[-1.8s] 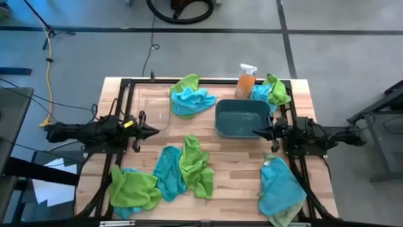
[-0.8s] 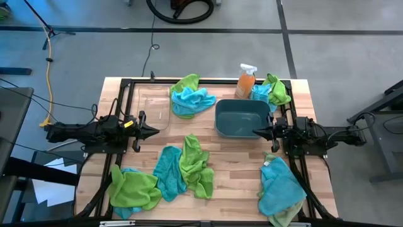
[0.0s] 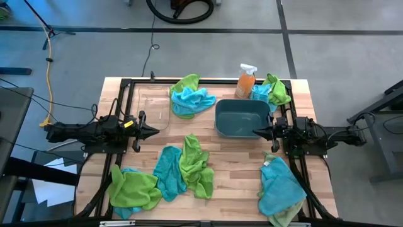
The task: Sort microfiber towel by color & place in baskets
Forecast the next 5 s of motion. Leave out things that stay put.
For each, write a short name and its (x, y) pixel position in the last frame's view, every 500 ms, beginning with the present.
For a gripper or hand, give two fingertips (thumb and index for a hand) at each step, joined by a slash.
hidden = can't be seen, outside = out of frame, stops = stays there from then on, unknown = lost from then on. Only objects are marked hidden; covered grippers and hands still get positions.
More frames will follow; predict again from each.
light blue towel: (280, 187) (280, 187) (280, 187) (280, 187) (280, 187) (280, 187) (280, 187) (280, 187) (280, 188) (278, 185) (260, 172)
human hand: outside outside outside outside outside outside outside outside outside (363, 75)/(359, 81) (345, 26)/(341, 33)
robot's right gripper: (252, 131)/(252, 131) (252, 131)/(252, 131) (252, 131)/(252, 131) (261, 118)/(261, 118) (259, 113)/(259, 113) (263, 168)/(267, 164) (279, 184)/(285, 179) (277, 184)/(282, 178) (276, 185)/(279, 180) (277, 183)/(277, 183) (262, 178)/(261, 178)

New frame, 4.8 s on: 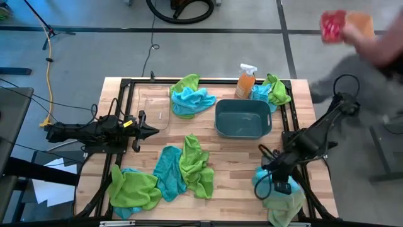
light blue towel: (275, 182) (239, 158) (204, 133) (201, 127) (207, 126) (211, 125) (208, 125) (202, 124) (188, 119) (173, 115) (161, 110)
robot's left gripper: (159, 132)/(159, 132) (146, 119)/(146, 119) (145, 116)/(145, 116) (174, 113)/(173, 116) (197, 110)/(196, 121) (206, 113)/(206, 125) (211, 121)/(209, 133) (209, 123)/(209, 124) (206, 120)/(206, 120) (183, 114)/(183, 114) (157, 93)/(157, 93)
robot's right gripper: (272, 182)/(272, 182) (233, 163)/(233, 163) (206, 128)/(206, 128) (214, 120)/(214, 120) (226, 119)/(226, 119) (212, 117)/(212, 117) (202, 118)/(202, 118) (202, 118)/(202, 118) (205, 119)/(204, 109) (228, 119)/(229, 108) (231, 112)/(233, 101)

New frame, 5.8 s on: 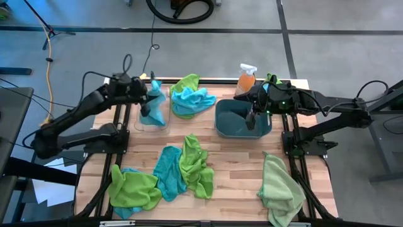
light blue towel: (153, 106) (152, 114) stops
robot's left gripper: (157, 97)/(157, 97) (157, 110)/(157, 110) (155, 114)/(156, 117) (154, 104)/(157, 113) (162, 93)/(166, 102) (171, 99)/(173, 109) (181, 100)/(184, 112) (186, 86)/(190, 95) (185, 94)/(189, 102) (185, 99)/(188, 105) (187, 100)/(187, 100)

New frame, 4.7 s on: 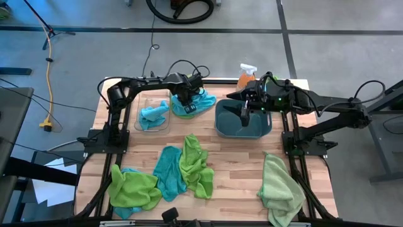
light blue towel: (193, 102) (195, 97) (199, 83) (187, 77) (162, 90) (153, 102) (154, 108) (155, 113) stops
robot's left gripper: (185, 101)/(186, 102) (188, 95)/(188, 95) (189, 75)/(189, 75) (176, 67)/(176, 67) (143, 84)/(143, 84) (143, 87)/(143, 87) (151, 93)/(151, 93) (156, 119)/(156, 119) (155, 113)/(155, 113) (150, 113)/(150, 113) (159, 111)/(159, 111)

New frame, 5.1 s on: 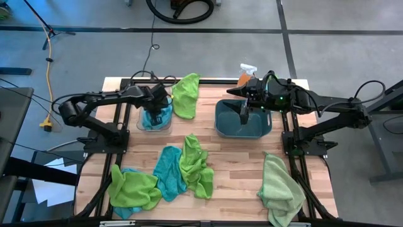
light blue towel: (155, 119) (155, 120) (154, 124) stops
teal towel: (169, 173) (169, 173) (169, 173) (169, 173) (169, 173) (169, 173) (169, 173) (169, 173) (169, 173) (171, 173) (167, 154)
robot's left gripper: (158, 113)/(158, 113) (158, 115)/(158, 115) (157, 112)/(158, 120) (158, 108)/(159, 118) (155, 99)/(157, 109) (157, 88)/(162, 98) (172, 107)/(173, 117) (178, 151)/(180, 161) (169, 166)/(170, 178) (166, 169)/(169, 179) (169, 167)/(169, 167)
robot's right gripper: (223, 101)/(227, 92) (223, 101)/(227, 92) (223, 102)/(227, 92) (223, 101)/(227, 92) (223, 102)/(227, 92) (223, 102)/(227, 91) (223, 105)/(226, 94) (223, 108)/(225, 97) (225, 111)/(227, 99) stops

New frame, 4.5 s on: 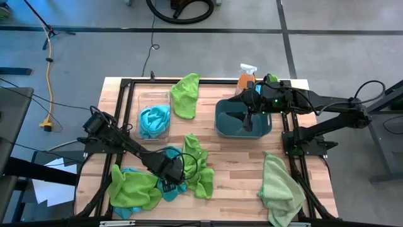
teal towel: (171, 173) (167, 154) (163, 132) (155, 104) (152, 102) (151, 112) (154, 115) (155, 118) stops
robot's left gripper: (166, 169)/(169, 179) (169, 167)/(169, 167) (153, 117)/(153, 117) (148, 93)/(148, 93) (139, 92)/(139, 92) (150, 105)/(150, 105) (158, 117)/(158, 117) (159, 121)/(159, 121) (161, 122)/(161, 122) (161, 117)/(162, 122) (159, 112)/(160, 120)
robot's right gripper: (226, 113)/(228, 101) (226, 113)/(228, 101) (223, 107)/(225, 95) (219, 96)/(223, 86) (218, 94)/(222, 84) (218, 96)/(221, 85) (218, 98)/(222, 88) stops

